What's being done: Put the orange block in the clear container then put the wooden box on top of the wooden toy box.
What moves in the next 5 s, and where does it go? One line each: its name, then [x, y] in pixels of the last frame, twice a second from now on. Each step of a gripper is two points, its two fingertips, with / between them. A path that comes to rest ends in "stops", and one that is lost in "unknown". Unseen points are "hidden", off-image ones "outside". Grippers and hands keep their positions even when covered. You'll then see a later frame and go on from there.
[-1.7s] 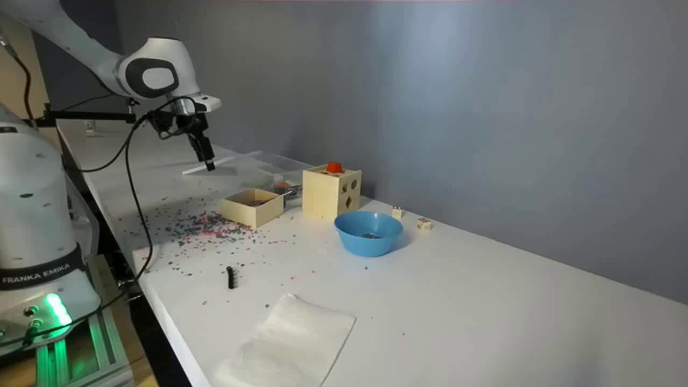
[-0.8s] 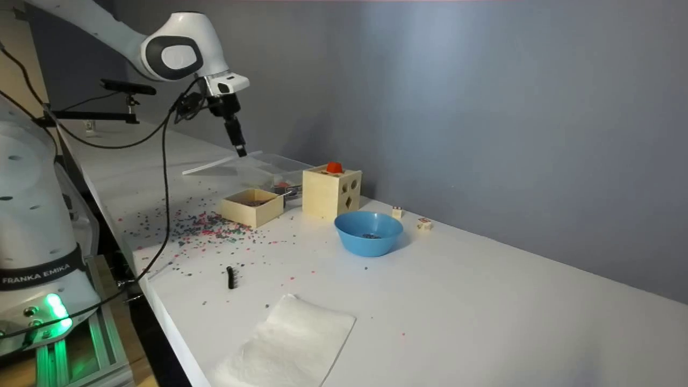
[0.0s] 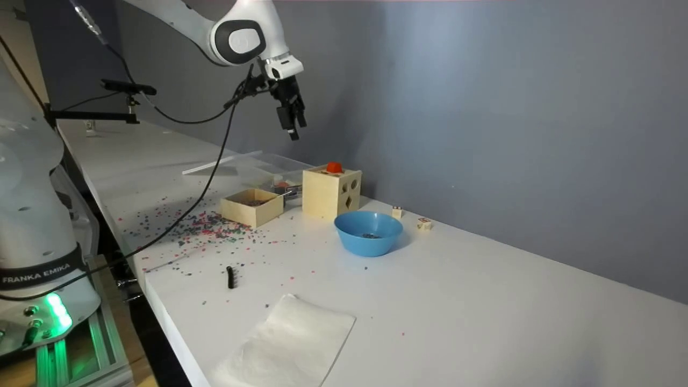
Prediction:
orange block: [334, 168] [334, 168] [334, 168] [334, 168] [334, 168] [335, 168] [332, 160] [314, 147] [291, 169] [283, 186] [283, 186]
gripper: [296, 139]/[304, 127] [302, 145]/[317, 135] [319, 150]/[340, 144] [328, 152]/[347, 146] [327, 159]/[346, 153] [327, 171]/[341, 167] [327, 168]/[336, 165] [311, 146]/[316, 144] [289, 150]/[292, 147] [293, 139]/[296, 134] [304, 136]/[300, 133]

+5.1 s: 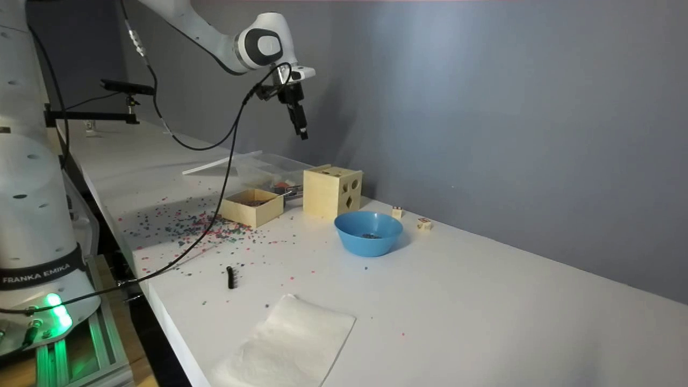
gripper: [305, 138]/[301, 134] [296, 151]/[294, 143] [284, 150]/[278, 144] [255, 154]/[246, 148] [254, 164]/[242, 158] [258, 178]/[243, 171] [263, 194]/[245, 189] [268, 203]/[249, 198] [281, 202]/[262, 199] [290, 202]/[268, 200] [288, 202]/[265, 199]

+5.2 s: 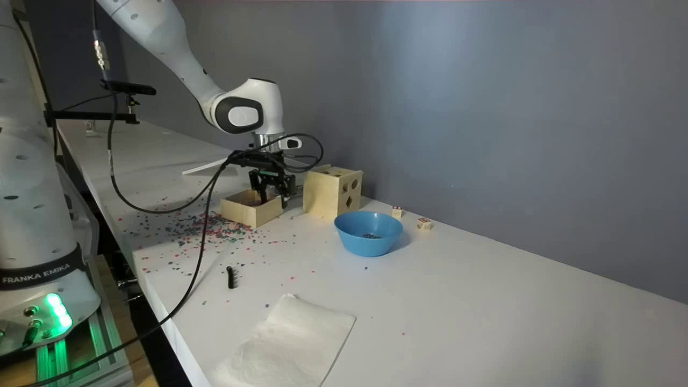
shallow open wooden box: [253, 207] [252, 208] [247, 208] [247, 197] [252, 178] [263, 168] [280, 165] [296, 162] [313, 157] [329, 151] [338, 149]
gripper: [285, 207]/[265, 203] [276, 211]/[269, 210] [267, 212]/[264, 211] [264, 197]/[260, 196] [263, 181]/[260, 179] [278, 156]/[276, 154] [282, 158]/[279, 155] [302, 169]/[299, 166] [332, 149]/[329, 147] [348, 144]/[345, 142] [351, 161]/[349, 159]

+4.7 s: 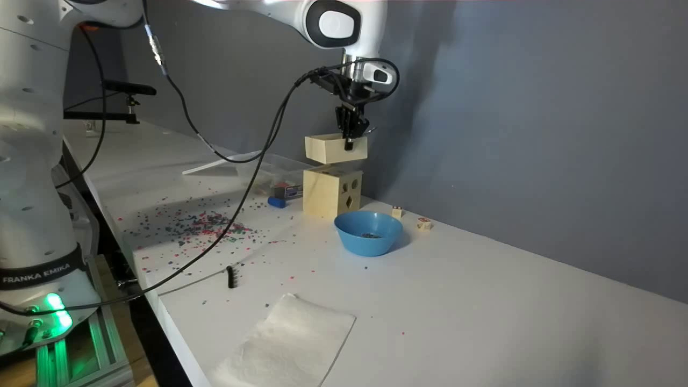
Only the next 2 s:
gripper: [348, 150]/[346, 148] [356, 161]/[353, 159] [354, 151]/[352, 150] [351, 157]/[349, 156] [350, 164]/[348, 162]

